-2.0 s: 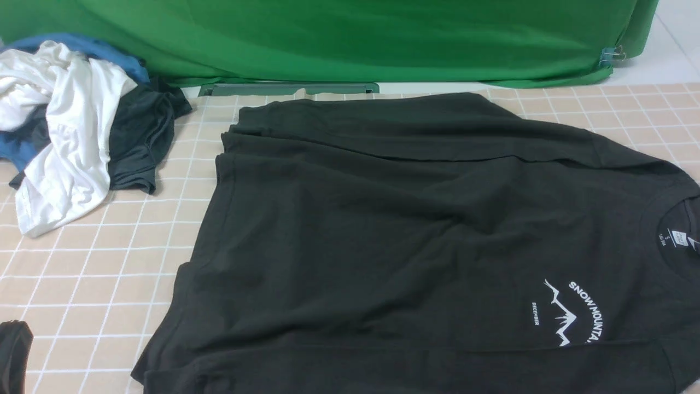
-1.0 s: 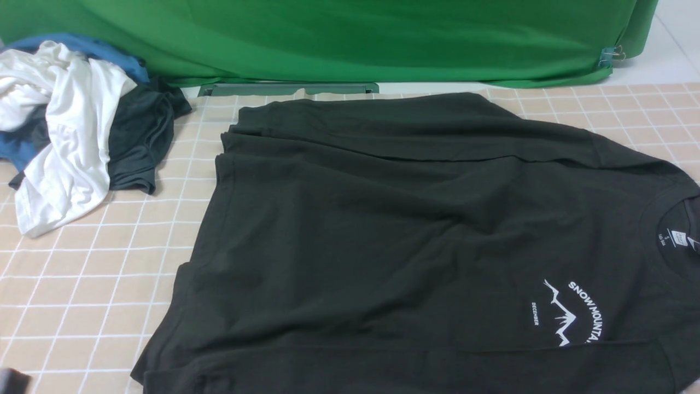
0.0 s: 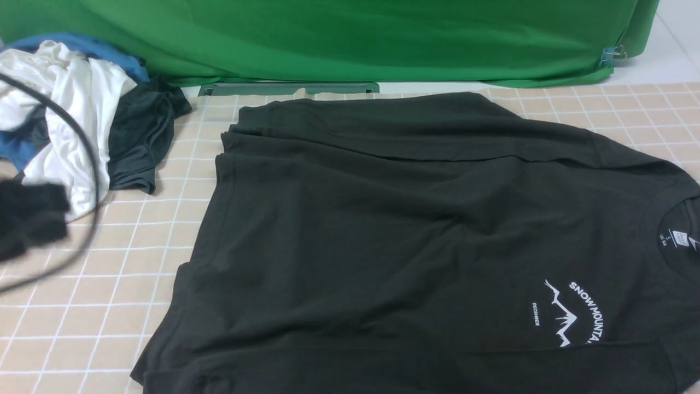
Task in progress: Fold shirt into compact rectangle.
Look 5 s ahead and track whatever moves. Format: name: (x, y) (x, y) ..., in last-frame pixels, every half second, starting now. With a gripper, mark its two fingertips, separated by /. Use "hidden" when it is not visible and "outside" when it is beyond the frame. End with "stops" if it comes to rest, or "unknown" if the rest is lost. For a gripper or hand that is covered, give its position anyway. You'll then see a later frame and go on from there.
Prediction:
dark grey long-sleeve shirt: (424, 260) (424, 260) (424, 260) (424, 260) (424, 260) (420, 259) (416, 252) (418, 252) (418, 252) (418, 252) (411, 255)
robot's left gripper: (49, 223)/(51, 222) outside (152, 384)/(176, 390) (151, 390)/outside outside (136, 243)/(142, 244) (175, 159)/(179, 160) (172, 179)/(201, 188) (159, 345)/(167, 347) (127, 373)/(173, 376) (155, 385)/(159, 385)
robot's right gripper: outside outside (698, 213)/outside (697, 212)/outside (697, 210)/outside (699, 199)/outside (699, 199)/outside (673, 239)/(680, 238) (664, 255)/(673, 254) stops

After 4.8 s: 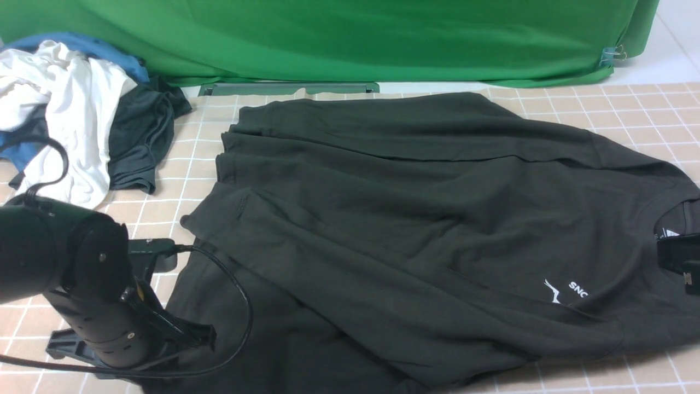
dark grey long-sleeve shirt: (418, 252) (400, 259) (393, 264) (387, 267) stops
robot's left gripper: (147, 381)/(171, 381) outside outside (82, 373)/(126, 374) (124, 320)/(149, 321) (128, 310)/(153, 310) (126, 306)/(151, 307) (107, 259)/(132, 259) (150, 235)/(172, 236) (152, 245)/(182, 247) (156, 227)/(159, 228)
robot's right gripper: (663, 254)/(675, 252) (659, 277)/(670, 274) (603, 337)/(622, 326) (555, 355)/(586, 331) (514, 356)/(539, 331) (517, 342)/(520, 340) (514, 284)/(516, 282) (495, 282)/(520, 266) (510, 250)/(537, 235) (510, 249)/(537, 234) (508, 244)/(534, 229)

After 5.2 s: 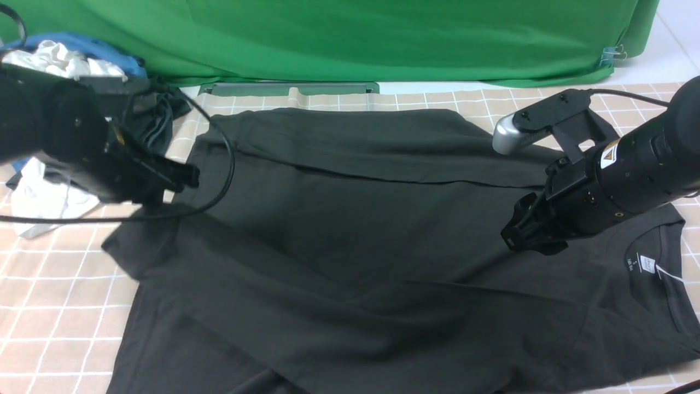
robot's left gripper: (153, 194)/(156, 194) (168, 158)/(172, 159) (156, 163)/(180, 163) (361, 367)/(369, 371) outside outside outside outside outside outside outside
robot's right gripper: (507, 241)/(534, 226) (523, 280)/(548, 264) (511, 352)/(542, 315) (575, 272)/(617, 251) (577, 259)/(619, 241) (574, 255)/(616, 236) (574, 254)/(616, 236) (574, 254)/(616, 236) (572, 251)/(614, 232) (572, 250)/(614, 232) (575, 256)/(617, 238)

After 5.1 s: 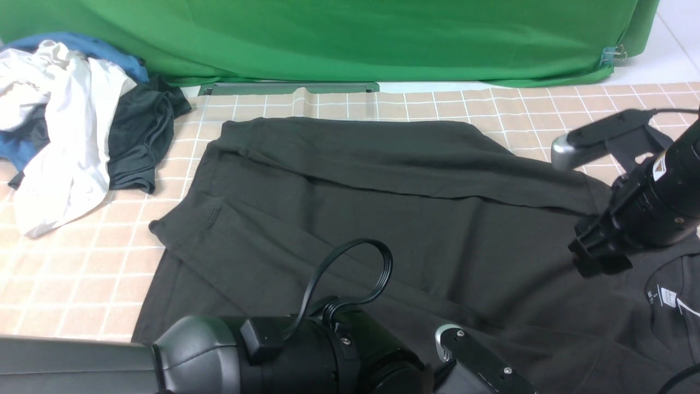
robot's left gripper: outside (358, 304)/(389, 322) (329, 252)/(331, 253) (336, 247)/(337, 247) (309, 231)/(311, 231) (212, 128)/(214, 128) (189, 128)/(220, 123) (213, 149)/(245, 139) (224, 121)/(226, 120) (183, 123)/(186, 123) (162, 277)/(166, 277)
robot's right gripper: (580, 266)/(622, 247) (569, 315)/(604, 293) (562, 351)/(581, 337) (569, 310)/(572, 308) (556, 287)/(569, 279) (583, 241)/(587, 239) (602, 209)/(605, 207) (594, 203)/(597, 202) (594, 204)/(598, 203) (593, 202)/(597, 200) (589, 195)/(595, 192)

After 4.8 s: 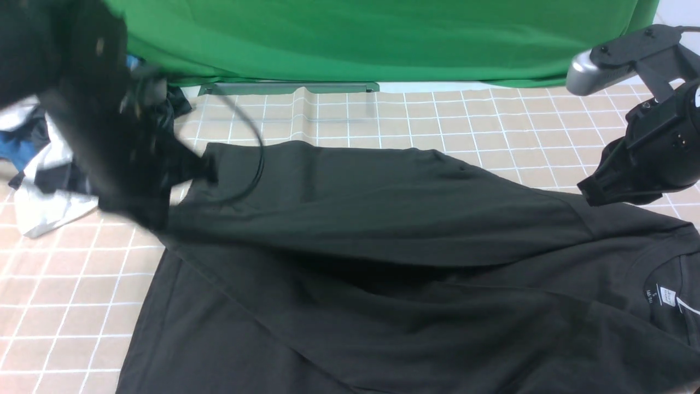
dark grey long-sleeve shirt: (396, 282) (396, 282) (396, 282) (396, 282) (386, 278) (360, 268) (335, 257) stops
robot's left gripper: (156, 219)/(159, 219) (151, 300)/(181, 298) (128, 138)/(167, 134) (187, 125)/(220, 124) (223, 145)/(237, 145) (187, 106)/(189, 106) (106, 77)/(126, 79) (72, 189)/(74, 189) outside outside outside
robot's right gripper: (590, 195)/(594, 193) (588, 191)/(594, 188) (592, 200)/(598, 198) (594, 205)/(599, 202) (592, 201)/(598, 198) (597, 191)/(604, 188) (606, 212)/(615, 209) (609, 222)/(619, 217) (586, 208)/(596, 203) (581, 200)/(591, 195) (580, 199)/(591, 193)

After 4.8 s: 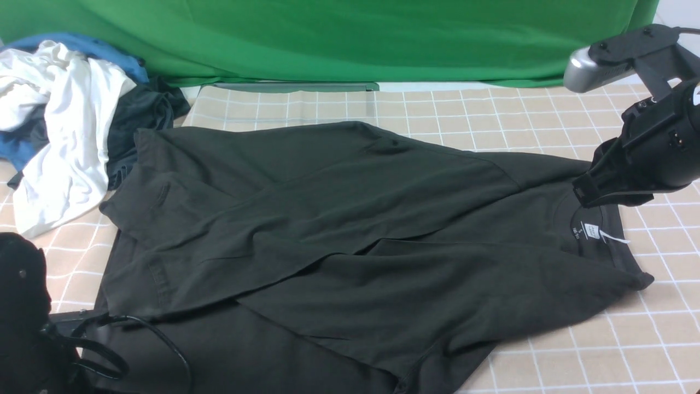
dark grey long-sleeve shirt: (335, 257) (332, 259) (330, 259) (331, 235) (332, 208) (336, 193) (341, 185) stops
robot's left gripper: outside outside (31, 380)/(35, 379) (59, 350)/(63, 349) (87, 172)/(91, 171) (115, 106)/(117, 105) (106, 74)/(129, 65) (244, 147)/(245, 147) (354, 196)/(355, 196) (341, 126)/(342, 126) (256, 89)/(257, 89)
robot's right gripper: (579, 197)/(591, 192) (590, 228)/(600, 221) (509, 350)/(527, 318) (484, 322)/(494, 301) (485, 204)/(488, 199) (474, 126)/(477, 123) (448, 102)/(466, 84) (414, 142)/(416, 141) (464, 85)/(466, 84) (481, 50)/(484, 49) (533, 87)/(535, 85)

